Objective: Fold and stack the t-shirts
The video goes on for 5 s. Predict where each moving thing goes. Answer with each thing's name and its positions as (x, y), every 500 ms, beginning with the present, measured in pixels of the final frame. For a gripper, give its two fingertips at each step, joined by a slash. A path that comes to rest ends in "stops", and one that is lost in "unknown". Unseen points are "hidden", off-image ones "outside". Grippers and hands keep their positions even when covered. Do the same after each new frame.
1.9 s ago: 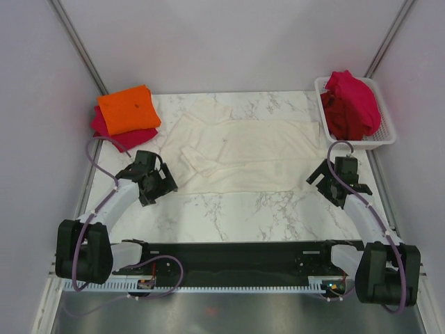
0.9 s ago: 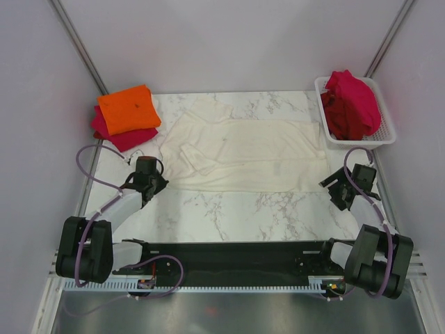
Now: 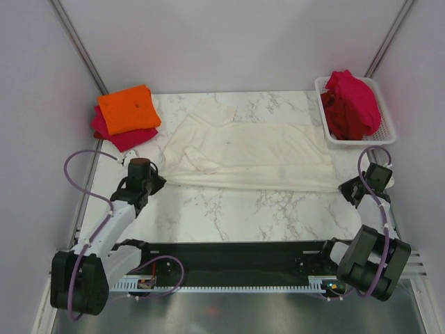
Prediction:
cream t-shirt: (244, 152) (246, 163) stops
robot's left gripper: (162, 179)/(162, 179) (164, 198)/(168, 194) (145, 177)/(165, 168) (148, 184)/(170, 177) (139, 183)/(161, 176) (138, 183)/(160, 176) (138, 183)/(160, 176) (138, 183)/(160, 176) (137, 183)/(160, 176) (150, 175)/(172, 167) (190, 108)/(208, 103)
robot's right gripper: (340, 189)/(340, 189) (343, 200)/(343, 201) (331, 180)/(343, 198) (213, 154)/(227, 151) (199, 177)/(207, 171) (199, 185)/(206, 179) (202, 184)/(206, 181) (207, 178)/(207, 178) (216, 154)/(223, 149) (242, 148)/(261, 141) (259, 175)/(279, 173)

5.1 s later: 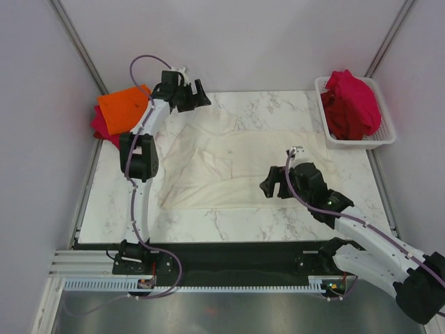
cream t-shirt: (246, 165) (246, 165) (246, 166) (246, 165) (248, 167) (256, 180) (256, 180) (256, 180) (256, 179) (256, 179) (251, 183)
robot's left gripper: (194, 108)/(210, 103) (193, 113)/(207, 106) (208, 117)/(215, 112) (209, 118)/(209, 118) (204, 111)/(204, 111) (193, 185)/(193, 185) (195, 193)/(195, 193) (194, 194)/(194, 194) (193, 194)/(193, 194) (187, 187)/(187, 187) (182, 176)/(182, 176)
robot's right gripper: (261, 184)/(280, 182) (261, 198)/(279, 196) (261, 199)/(279, 196) (263, 171)/(285, 171) (288, 122)/(312, 128) (295, 127)/(317, 132) (295, 126)/(313, 129) (304, 135)/(318, 136) (311, 136)/(311, 136) (332, 123)/(332, 123) (338, 162)/(338, 162)

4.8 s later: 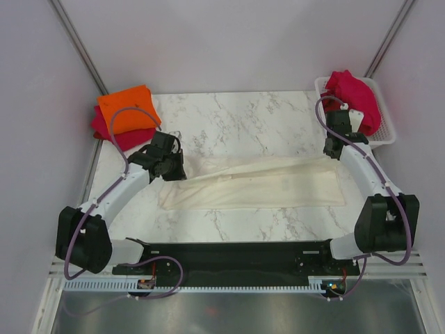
cream t-shirt: (252, 182) (251, 184) (250, 184) (250, 184) (238, 176) (230, 183) (229, 184) (229, 184) (234, 166) (234, 160) (234, 160)
robot's left gripper: (185, 177)/(185, 177) (177, 178)/(177, 178) (164, 182)/(183, 182) (174, 186)/(189, 184) (199, 142)/(212, 140) (228, 104)/(245, 101) (169, 122)/(191, 124) (171, 179)/(190, 182) (173, 180)/(193, 182) (181, 186)/(200, 188) (188, 208)/(207, 211)
robot's right gripper: (338, 153)/(338, 153) (337, 179)/(337, 179) (327, 169)/(348, 182) (295, 169)/(316, 178) (257, 188)/(277, 194) (211, 182)/(234, 180) (234, 118)/(256, 119) (231, 132)/(242, 132) (245, 116)/(245, 116) (249, 111)/(267, 117) (248, 150)/(263, 151)

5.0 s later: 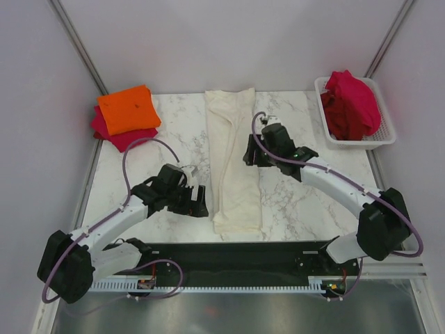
robot's left gripper: (188, 210)/(207, 214) (197, 210)/(201, 209) (194, 202)/(198, 202) (194, 202)/(198, 201) (192, 205)/(197, 205) (191, 208)/(196, 207) (192, 211)/(206, 208) (206, 220)/(218, 217) (221, 227)/(221, 227) (218, 223)/(218, 223) (213, 227)/(213, 227)
robot's right gripper: (245, 157)/(259, 157) (216, 200)/(230, 196) (221, 209)/(222, 209) (252, 189)/(252, 189) (262, 183)/(262, 183) (233, 221)/(251, 207) (252, 205)/(273, 203) (249, 218)/(261, 219) (261, 223)/(261, 223) (264, 223)/(264, 223) (268, 229)/(268, 229)

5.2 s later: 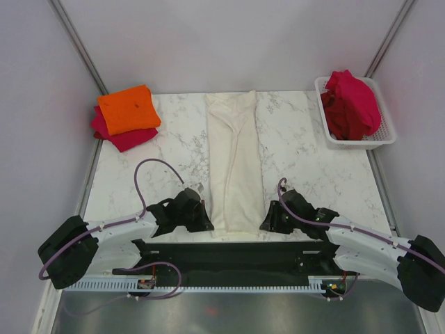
cream t-shirt: (236, 164) (236, 164) (236, 165) (236, 166) (235, 156) (235, 147) (235, 144) stops
robot's left gripper: (213, 227)/(213, 227) (208, 229)/(219, 227) (216, 233)/(216, 233) (213, 234)/(213, 234) (223, 205)/(223, 205) (215, 172)/(215, 172) (216, 152)/(216, 152) (209, 134)/(225, 129) (206, 148)/(224, 146) (214, 182)/(230, 180) (209, 183)/(224, 181)
robot's right gripper: (261, 227)/(269, 229) (258, 226)/(267, 228) (263, 228)/(263, 228) (268, 232)/(268, 232) (259, 202)/(259, 202) (261, 169)/(261, 169) (259, 153)/(259, 153) (252, 128)/(268, 131) (251, 150)/(264, 151) (252, 181)/(258, 182) (255, 187)/(266, 188)

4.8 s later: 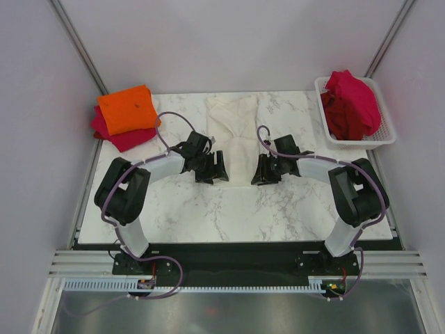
cream t-shirt: (233, 142) (232, 144) (231, 145) (231, 146) (230, 150) (230, 159) (228, 158) (227, 157) (227, 150) stops
robot's left gripper: (212, 182)/(227, 180) (201, 186)/(219, 184) (195, 186)/(213, 183) (196, 186)/(213, 183) (208, 185)/(208, 185) (208, 201)/(208, 201) (205, 190)/(205, 190) (204, 162)/(204, 162) (207, 118)/(219, 107) (202, 129)/(219, 121) (204, 170)/(221, 165)
robot's right gripper: (253, 183)/(259, 183) (258, 184)/(274, 185) (252, 193)/(265, 196) (244, 189)/(252, 192) (248, 191)/(249, 191) (254, 207)/(254, 207) (255, 190)/(255, 190) (251, 168)/(251, 168) (249, 118)/(266, 125) (233, 131)/(245, 135) (243, 171)/(247, 173)

